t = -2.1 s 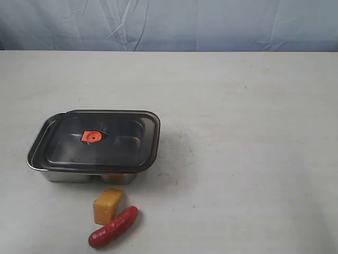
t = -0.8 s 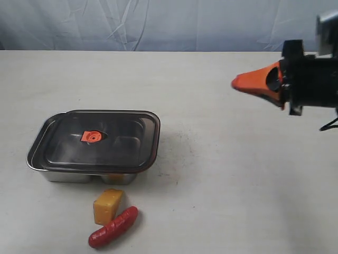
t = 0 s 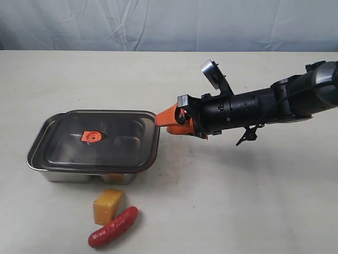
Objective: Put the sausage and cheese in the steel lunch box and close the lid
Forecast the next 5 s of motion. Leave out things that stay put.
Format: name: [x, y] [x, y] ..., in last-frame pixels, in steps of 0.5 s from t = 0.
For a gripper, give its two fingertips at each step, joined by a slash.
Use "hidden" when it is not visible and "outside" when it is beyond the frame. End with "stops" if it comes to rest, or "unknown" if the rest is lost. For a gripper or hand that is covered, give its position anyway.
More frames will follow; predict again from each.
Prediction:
transparent lid with orange seal and valve: [95, 141] [95, 141] [95, 141] [93, 140] [90, 140] [87, 124] [84, 98] [134, 63] [202, 82] [216, 110] [216, 140]
robot's right gripper: [155, 121]/[169, 129] [145, 133]/[161, 140] [145, 133]/[162, 140] [144, 140]/[153, 143] [143, 134]/[146, 136] [141, 118]/[144, 119] [134, 101]/[137, 102] [191, 45]/[194, 45] [242, 69]/[244, 65] [226, 132]/[227, 129] [236, 203]/[236, 201]

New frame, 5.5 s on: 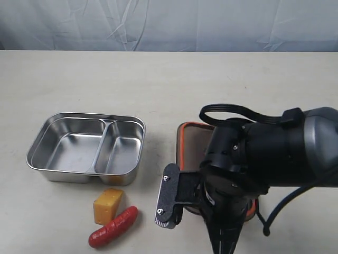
red sausage: [114, 228] [114, 228] [114, 228] [114, 228] [114, 228] [113, 227] [111, 227] [111, 231] [106, 225] [107, 227] [106, 229]
robot's right gripper: [219, 223]/[219, 218] [185, 224]/[190, 196] [113, 208]/[132, 185] [108, 229]/[124, 205] [118, 248]/[124, 206] [121, 246]/[125, 207] [123, 236]/[125, 217] [125, 243]/[127, 223] [99, 200]/[99, 200] [109, 244]/[115, 218] [112, 247]/[118, 221]

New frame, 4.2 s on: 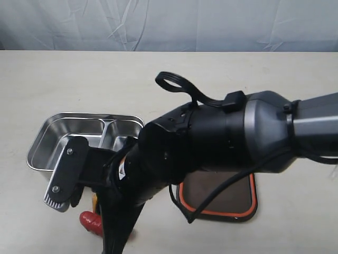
red sausage: [106, 225] [107, 229] [105, 229] [81, 192] [65, 145] [80, 143] [94, 146] hidden hidden hidden hidden
robot's right gripper: [100, 216]/[102, 206] [111, 246]/[116, 220] [112, 243]/[117, 223] [92, 229]/[97, 208] [61, 143]/[69, 127] [58, 158]/[72, 132] [98, 190]/[117, 175] [68, 204]/[93, 193] [82, 201]/[108, 193] [84, 202]/[110, 198] [92, 200]/[116, 196]

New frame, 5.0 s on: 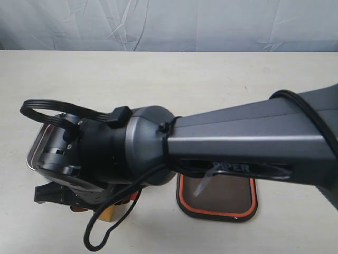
yellow cheese wedge: [107, 203] [107, 203] [107, 203] [107, 203] [107, 203] [107, 203] [106, 211] hidden hidden hidden hidden
robot's right gripper: [92, 200]/[116, 196] [88, 199]/[112, 195] [87, 201]/[112, 197] [87, 215]/[131, 203] [72, 215]/[120, 205] [80, 214]/[125, 207] [88, 220]/[113, 216] [76, 215]/[103, 209] [90, 172]/[115, 165] [104, 131]/[126, 126] [110, 134]/[137, 126]

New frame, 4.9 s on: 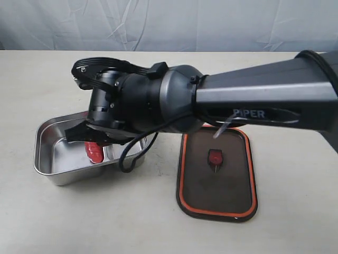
transparent lid with orange seal and valve: [217, 172] [217, 172] [217, 172] [217, 172] [218, 169] [216, 142] [217, 114] [215, 111] [194, 88] [164, 65] [149, 59]
robot's left gripper: outside outside outside outside outside outside outside outside outside [16, 99]/[18, 97] [71, 58]/[76, 48]
robot's right gripper: [108, 134]/[131, 128] [147, 112]/[177, 103] [209, 167]/[239, 161] [238, 178]/[268, 177] [252, 195]/[254, 195] [251, 159]/[254, 159] [254, 137]/[256, 137] [255, 136]/[257, 136] [235, 115]/[237, 114] [213, 83]/[215, 83] [203, 80]/[205, 79]

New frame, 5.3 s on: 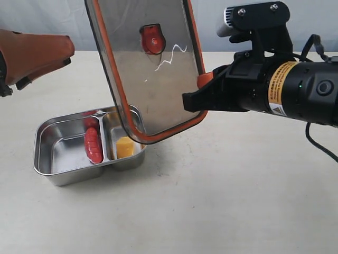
transparent lid with orange seal and valve: [146, 59] [143, 63] [143, 60] [126, 65] [102, 75] [82, 73] [64, 68] [71, 86] [77, 105] [79, 116] [80, 123]
robot's left gripper: [73, 56]/[78, 48] [114, 74]/[129, 77] [121, 63]/[127, 65] [68, 43]/[77, 47] [59, 52]/[64, 63] outside [7, 54]/[15, 63] [52, 91]/[55, 101] [64, 103]/[65, 111] [68, 114]/[68, 122] [74, 125]/[74, 145]
robot's right gripper: [200, 81]/[202, 80] [195, 85]/[197, 85] [195, 85]/[196, 85] [245, 72]/[271, 66] [278, 62]/[299, 58] [283, 66]/[307, 61] [279, 67]/[304, 62] [279, 67]/[304, 63] [278, 69]/[302, 65] stops

